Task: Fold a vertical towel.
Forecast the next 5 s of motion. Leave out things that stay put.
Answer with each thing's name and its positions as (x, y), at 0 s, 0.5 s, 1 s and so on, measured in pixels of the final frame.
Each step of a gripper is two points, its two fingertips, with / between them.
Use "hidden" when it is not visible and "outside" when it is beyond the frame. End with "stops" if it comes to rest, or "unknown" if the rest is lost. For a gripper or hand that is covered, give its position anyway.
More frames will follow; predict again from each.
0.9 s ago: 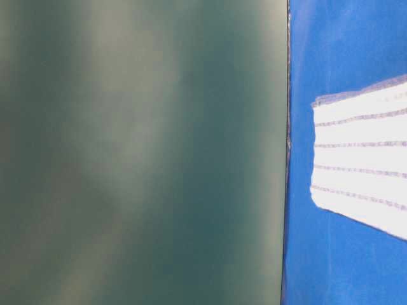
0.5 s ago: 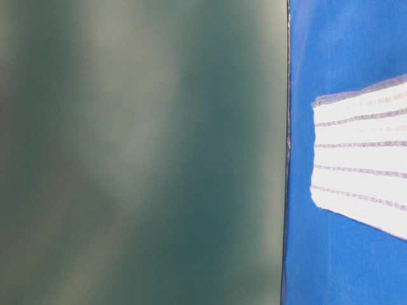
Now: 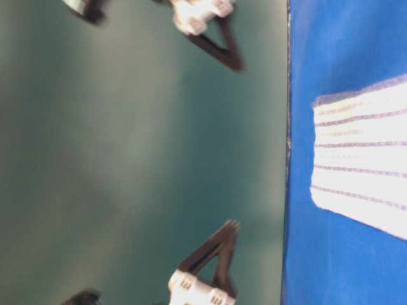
white towel with blue stripes: (364, 157) (364, 157) (359, 156) (355, 156) (349, 156) (334, 152) (333, 149) (354, 147) (373, 150) (383, 153) (384, 153)
left gripper: (230, 220)/(238, 224) (295, 195)/(303, 198) (293, 194)/(299, 197) (289, 193)/(294, 196) (279, 191)/(283, 195) (254, 187)/(258, 190) (265, 198)/(271, 201) (317, 213)/(325, 218) (366, 220)/(376, 225) (391, 226)/(406, 232) (383, 231)/(406, 246)
right gripper: (239, 71)/(243, 68) (299, 103)/(304, 100) (295, 106)/(300, 102) (291, 109)/(295, 105) (283, 111)/(287, 107) (249, 105)/(254, 101) (247, 92)/(253, 87) (313, 71)/(320, 66) (368, 70)/(377, 64) (387, 72)/(399, 63) (359, 67)/(381, 50)

